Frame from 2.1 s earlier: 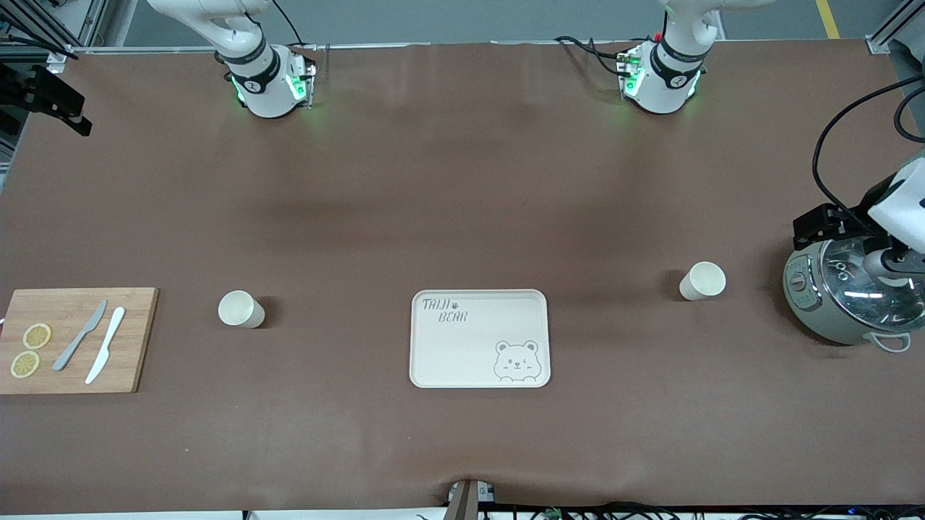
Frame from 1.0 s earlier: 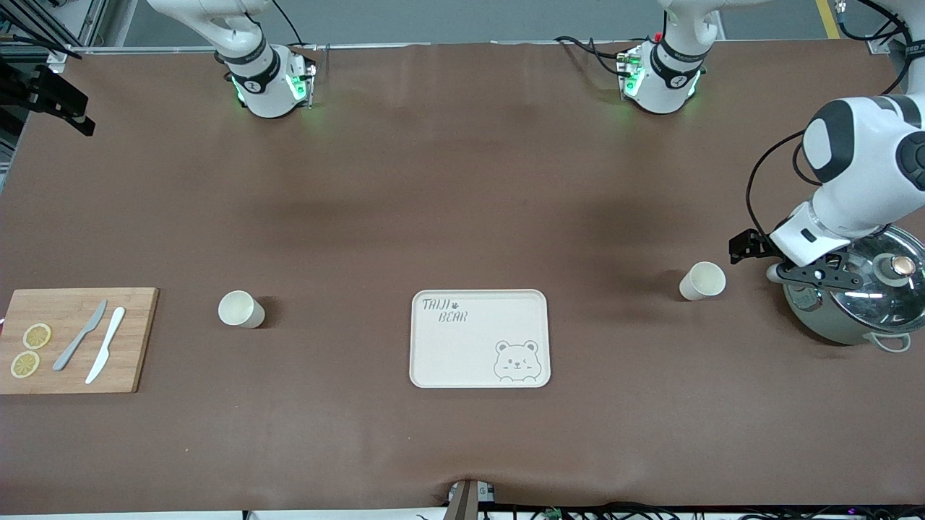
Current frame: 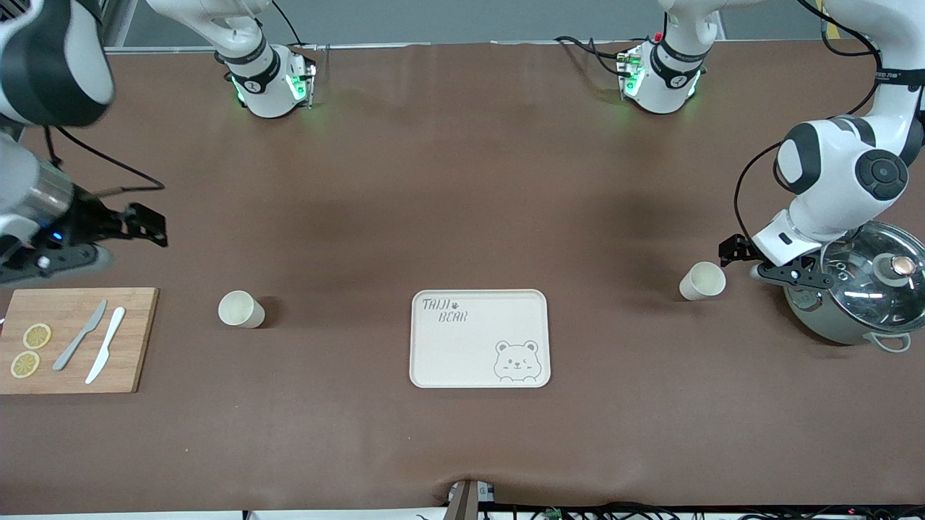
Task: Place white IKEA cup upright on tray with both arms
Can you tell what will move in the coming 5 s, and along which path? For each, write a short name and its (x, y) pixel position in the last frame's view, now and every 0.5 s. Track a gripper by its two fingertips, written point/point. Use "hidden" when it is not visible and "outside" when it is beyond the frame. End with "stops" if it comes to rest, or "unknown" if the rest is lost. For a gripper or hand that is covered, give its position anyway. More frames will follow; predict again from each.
white cup: (702, 282) (702, 282) (702, 282) (702, 282) (706, 281) (711, 279) (706, 284) (689, 296) (638, 300) (581, 301) (551, 305)
robot's left gripper: (724, 264)/(767, 272) (717, 269)/(759, 277) (712, 267)/(752, 275) (707, 274)/(747, 282) (704, 277)/(743, 285) (723, 281)/(740, 284) (728, 285)/(733, 286) (710, 302)/(714, 302) (649, 302)/(653, 301) (590, 301)/(594, 300) (550, 308)/(554, 307)
robot's right gripper: (109, 256)/(165, 243) (144, 284)/(190, 274) (148, 280)/(190, 274) (176, 290)/(215, 283) (179, 290)/(218, 283) (190, 299)/(228, 292) (198, 307)/(236, 300) (204, 311)/(241, 304) (208, 314)/(245, 307) (218, 314)/(244, 309) (228, 313)/(238, 311)

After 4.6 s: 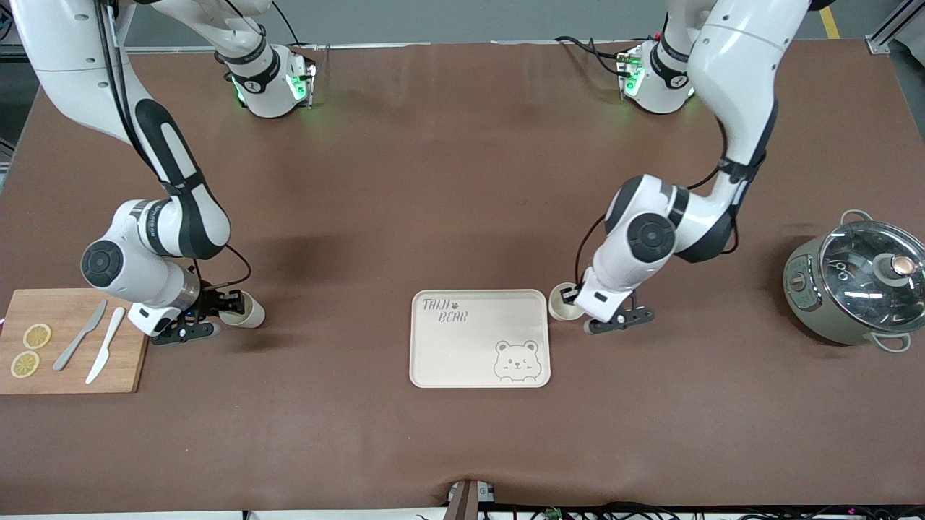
white cup: (241, 309) (243, 308) (244, 304) (248, 295) (307, 273) (380, 286) (434, 303) (443, 320) (447, 323) stops
white cup: (567, 302) (545, 306) (526, 309) stops
robot's left gripper: (579, 302)/(583, 301) (543, 309)/(546, 308) (538, 309)/(542, 308) (536, 308)/(540, 307) (533, 314)/(556, 308) (527, 318)/(563, 306) (529, 321)/(567, 308) (543, 320)/(580, 305) (559, 318)/(598, 302) (614, 320)/(657, 308) (708, 326)/(754, 320)
robot's right gripper: (223, 313)/(241, 310) (231, 312)/(235, 311) (234, 310)/(235, 310) (235, 299)/(237, 299) (294, 275)/(296, 275) (390, 266)/(391, 267) (419, 306)/(420, 306) (429, 322)/(430, 322) (436, 322)/(438, 323) (434, 325)/(436, 325) (426, 323)/(445, 329)

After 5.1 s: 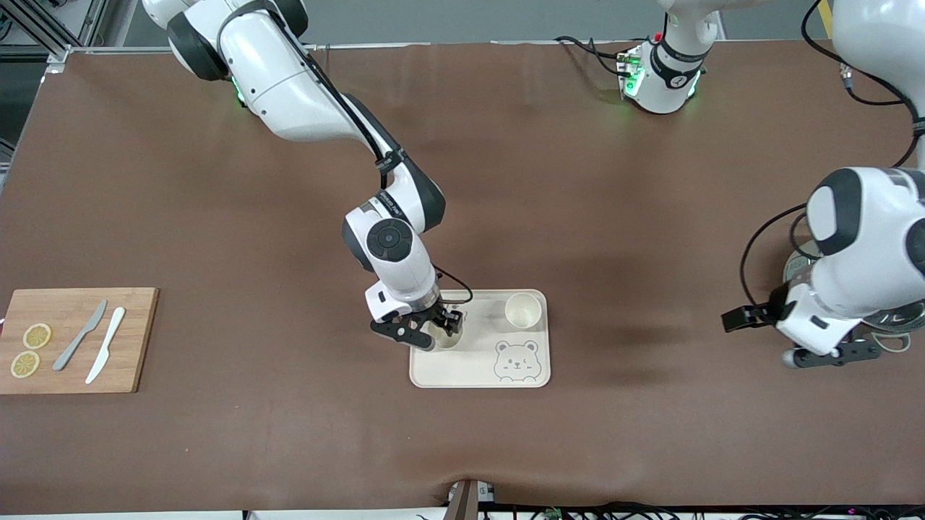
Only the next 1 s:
robot's left gripper: (728, 328)/(775, 321) (713, 313)/(761, 308) (712, 291)/(765, 286)
robot's right gripper: (423, 323)/(450, 332) (387, 284)/(431, 295) (216, 222)/(274, 223)

